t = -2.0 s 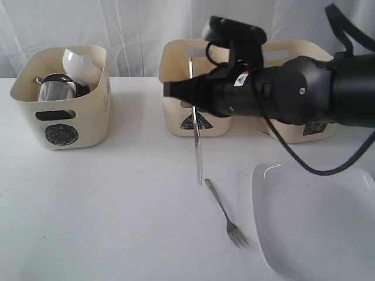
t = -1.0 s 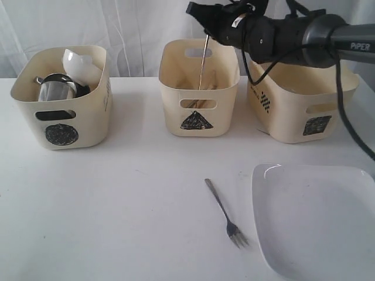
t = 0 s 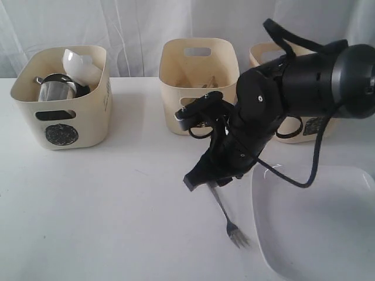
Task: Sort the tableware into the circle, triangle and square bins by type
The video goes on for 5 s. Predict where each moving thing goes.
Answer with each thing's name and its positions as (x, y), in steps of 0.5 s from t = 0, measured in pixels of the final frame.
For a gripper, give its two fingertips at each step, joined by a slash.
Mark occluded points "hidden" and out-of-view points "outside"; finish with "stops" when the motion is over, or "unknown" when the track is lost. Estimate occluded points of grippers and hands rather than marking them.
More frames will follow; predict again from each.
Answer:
metal fork: (226, 215) (226, 215) (221, 215) (211, 162) (202, 80) (185, 80) hidden hidden hidden hidden hidden
robot's right gripper: (209, 182)/(224, 172) (221, 208)/(236, 197) (219, 223)/(234, 212) (200, 189)/(202, 188) (214, 49)/(217, 49) (183, 51)/(195, 52) (214, 114)/(231, 107) (243, 252)/(260, 216) outside/(276, 249) outside/(281, 260) (266, 271)/(273, 261)

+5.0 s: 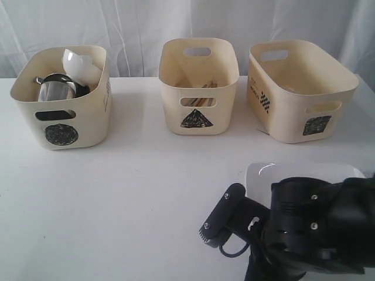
white square plate: (312, 221) (313, 217) (299, 206) (294, 155) (319, 57) (342, 15) (340, 10) (321, 19) (307, 44) (294, 68) (285, 83)
robot's right gripper: (266, 271)/(273, 261) (293, 245)/(296, 241) (298, 209)/(302, 205) (309, 151)/(314, 148) (340, 25)/(346, 21) outside outside outside (250, 22)/(254, 20) (249, 21)/(259, 15) (255, 14)/(268, 6)

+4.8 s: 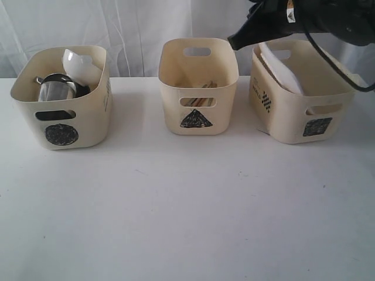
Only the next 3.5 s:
robot's right gripper: (249, 20)/(261, 12) (287, 6)/(295, 2) outside outside outside outside stops

